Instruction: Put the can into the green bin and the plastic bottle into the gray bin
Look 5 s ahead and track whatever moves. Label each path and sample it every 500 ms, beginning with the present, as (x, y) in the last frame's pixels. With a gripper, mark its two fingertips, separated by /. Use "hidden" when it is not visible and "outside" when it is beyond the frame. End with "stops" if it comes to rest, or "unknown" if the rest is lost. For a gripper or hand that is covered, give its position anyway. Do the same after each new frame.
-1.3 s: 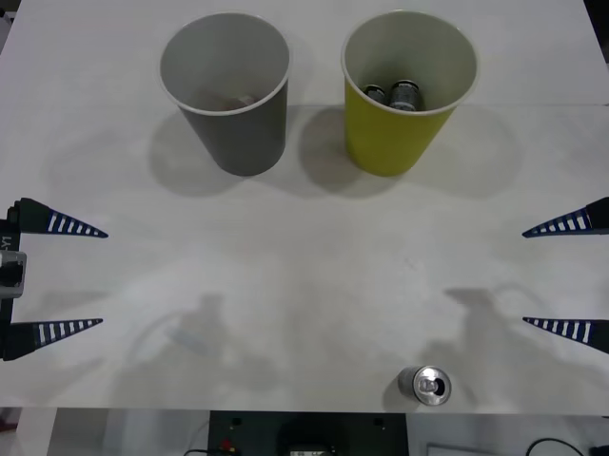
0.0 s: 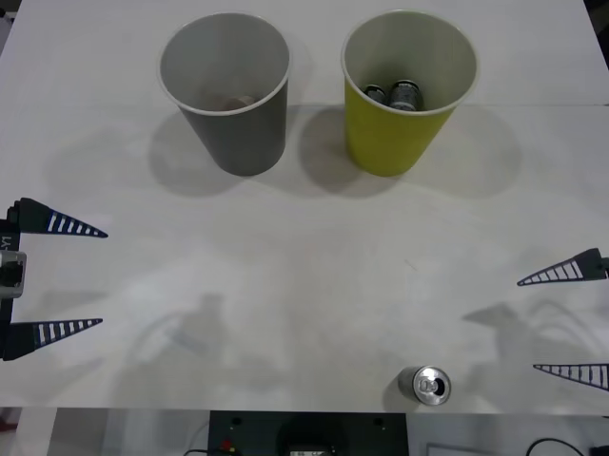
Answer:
black and green drink can: (424, 385) (424, 385) (424, 385) (424, 385) (424, 385) (424, 385) (427, 387) (437, 377) (452, 340) (461, 297) (472, 260)
robot's right gripper: (539, 363)/(523, 287) (519, 381)/(503, 307) (496, 399)/(480, 325) (457, 414)/(444, 340) (434, 425)/(421, 352) (420, 430)/(408, 357) (412, 407)/(408, 381) (415, 384)/(415, 379) (443, 350)/(442, 345) (445, 301)/(445, 297) (454, 260)/(456, 257)

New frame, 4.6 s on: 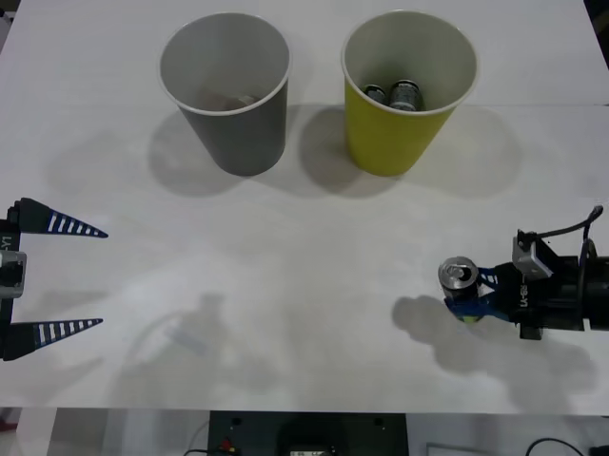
black and green drink can: (462, 290) (476, 253) (508, 212) (503, 134) (482, 66) (451, 36) (438, 43) (427, 68) (416, 93) (412, 103) (412, 103)
robot's right gripper: (445, 292)/(446, 288) (458, 253)/(460, 250) (489, 212)/(491, 209) (505, 138)/(508, 136) (461, 66)/(464, 64) (432, 38)/(436, 36) (420, 40)/(440, 24) (408, 46)/(453, 8) (451, 53)/(485, 13) (498, 120)/(514, 61) (517, 186)/(519, 119)

